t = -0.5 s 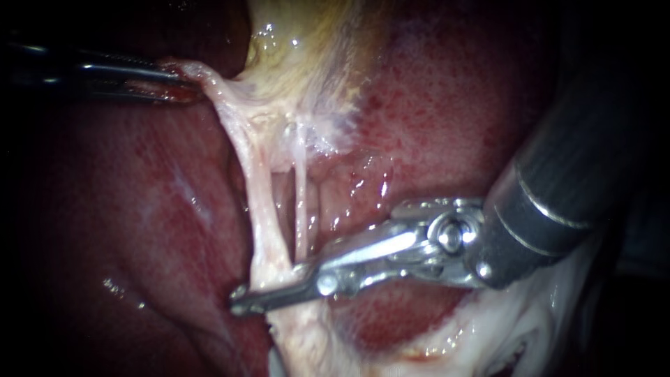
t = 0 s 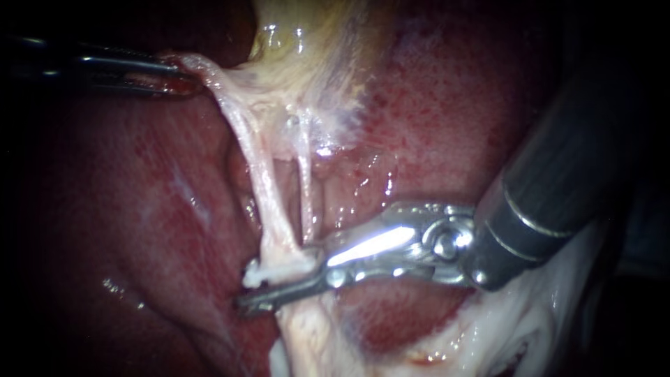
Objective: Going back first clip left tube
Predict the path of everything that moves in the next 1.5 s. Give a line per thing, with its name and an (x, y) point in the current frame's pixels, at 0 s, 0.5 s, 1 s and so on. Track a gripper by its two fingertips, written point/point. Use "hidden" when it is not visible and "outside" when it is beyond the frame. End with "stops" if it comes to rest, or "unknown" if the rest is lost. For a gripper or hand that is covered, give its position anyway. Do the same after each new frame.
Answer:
right gripper: (241, 296)/(239, 311) (300, 215)/(294, 274) (380, 192)/(381, 262) (411, 181)/(414, 251)

